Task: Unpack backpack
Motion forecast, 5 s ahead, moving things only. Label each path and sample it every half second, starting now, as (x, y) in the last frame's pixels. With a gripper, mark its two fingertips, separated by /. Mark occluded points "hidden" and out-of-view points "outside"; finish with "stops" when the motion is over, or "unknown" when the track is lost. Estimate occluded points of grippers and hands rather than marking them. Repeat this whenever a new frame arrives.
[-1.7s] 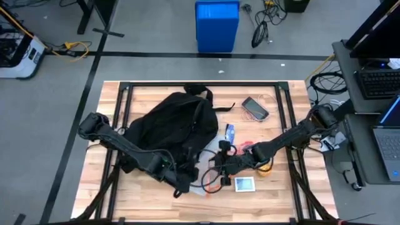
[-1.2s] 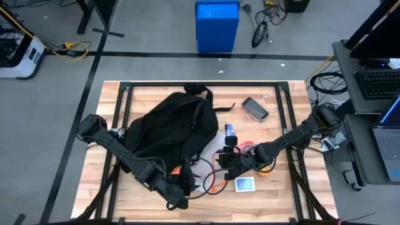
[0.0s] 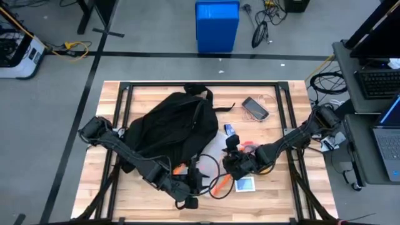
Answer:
translucent pouch with orange zipper: (206, 163) (208, 162) (211, 162) (212, 162) (210, 168) stops
left gripper: (209, 177)/(209, 187) (208, 172)/(208, 180) (207, 168)/(206, 173) (204, 165)/(203, 169) (197, 167)/(199, 170) (194, 168)/(197, 170) (197, 169)/(199, 171) (200, 169)/(202, 172) (197, 171)/(201, 178) (194, 169)/(203, 179) (192, 167)/(206, 179)
right gripper: (223, 156)/(223, 159) (220, 154)/(220, 157) (218, 152)/(218, 156) (217, 155)/(217, 158) (219, 163)/(220, 166) (219, 166)/(220, 170) (216, 162)/(217, 165) (213, 158)/(213, 161) stops

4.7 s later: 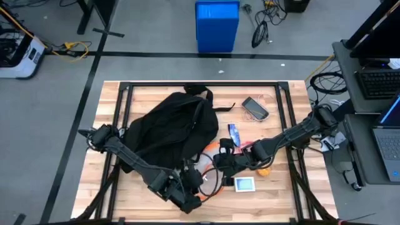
left gripper: (193, 167)/(205, 179) (192, 166)/(206, 179) (192, 165)/(205, 178) (194, 165)/(202, 174) (196, 166)/(199, 169) stops
right gripper: (212, 157)/(212, 160) (212, 157)/(212, 160) (212, 156)/(212, 160) (212, 161)/(212, 168) (212, 174)/(213, 186) (210, 179)/(207, 190) (210, 174)/(206, 185) (208, 171)/(202, 183) (205, 169)/(199, 180) (202, 167)/(196, 178) (200, 168)/(195, 177)

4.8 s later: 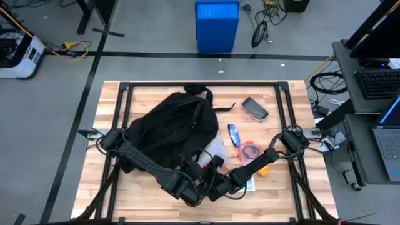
red charger plug: hidden hidden hidden (210, 179) (225, 177) (240, 173) (249, 168) hidden hidden (267, 168) (264, 168)
right gripper: (201, 167)/(196, 178) (199, 168)/(195, 176) (198, 170)/(195, 176) (205, 173)/(202, 180) (224, 173)/(222, 181) (239, 169)/(237, 176) (248, 164)/(245, 171) (254, 163)/(250, 170) (262, 163)/(258, 171) (269, 164)/(265, 171) (266, 164)/(261, 171)

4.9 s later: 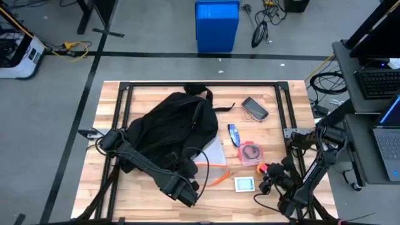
translucent pouch with orange zipper: (204, 162) (204, 162) (204, 162) (205, 162) (206, 162) (205, 163) (204, 164) (202, 165) (201, 166) (199, 168) (197, 172)
left gripper: (191, 165)/(193, 167) (191, 165)/(193, 167) (191, 165)/(194, 168) (193, 165)/(196, 167) (195, 164)/(198, 167) (193, 165)/(196, 167) (191, 166)/(193, 168) (188, 167)/(191, 169) (186, 169)/(189, 171) (182, 172)/(185, 174) (172, 178)/(176, 180)
right gripper: (266, 164)/(261, 171) (267, 164)/(261, 172) (262, 164)/(258, 175) (242, 169)/(237, 181) (215, 173)/(212, 184) (203, 173)/(202, 184) (200, 172)/(199, 183) (196, 171)/(196, 182) (196, 175)/(195, 186) (197, 178)/(196, 190) (199, 178)/(198, 190)

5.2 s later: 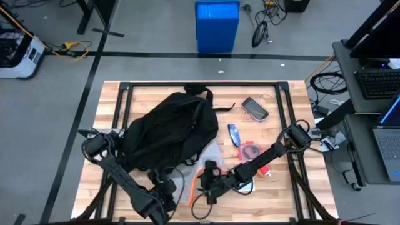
left gripper: (167, 178)/(173, 180) (170, 176)/(174, 178) (171, 175)/(174, 176) (171, 174)/(174, 176) (171, 174)/(174, 176) (171, 174)/(174, 176) (171, 174)/(174, 176) (171, 174)/(174, 176) (172, 172)/(175, 174) (170, 169)/(173, 171) (167, 167)/(173, 171)
right gripper: (197, 177)/(196, 189) (195, 172)/(195, 184) (193, 169)/(193, 180) (192, 170)/(192, 179) (192, 171)/(192, 179) (193, 171)/(193, 178) (194, 172)/(194, 176) (196, 173)/(196, 176) (192, 171)/(192, 175) stops

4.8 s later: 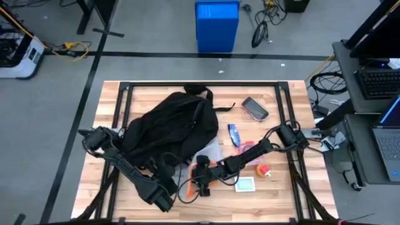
translucent pouch with orange zipper: (194, 168) (194, 168) (197, 169) (201, 171) stops
left gripper: (169, 167)/(172, 169) (165, 166)/(174, 174) (162, 168)/(174, 177) (161, 169)/(174, 179) (163, 170)/(176, 181) (170, 170)/(181, 182) (179, 169)/(189, 181) (186, 166)/(195, 179) (192, 164)/(199, 178) (195, 163)/(202, 178) (197, 163)/(204, 176)
right gripper: (189, 173)/(189, 176) (190, 173)/(190, 176) (197, 172)/(197, 175) (208, 168)/(208, 172) (213, 175)/(213, 179) (211, 179)/(211, 183) (208, 177)/(208, 181) (206, 175)/(206, 179) (203, 173)/(203, 177) stops

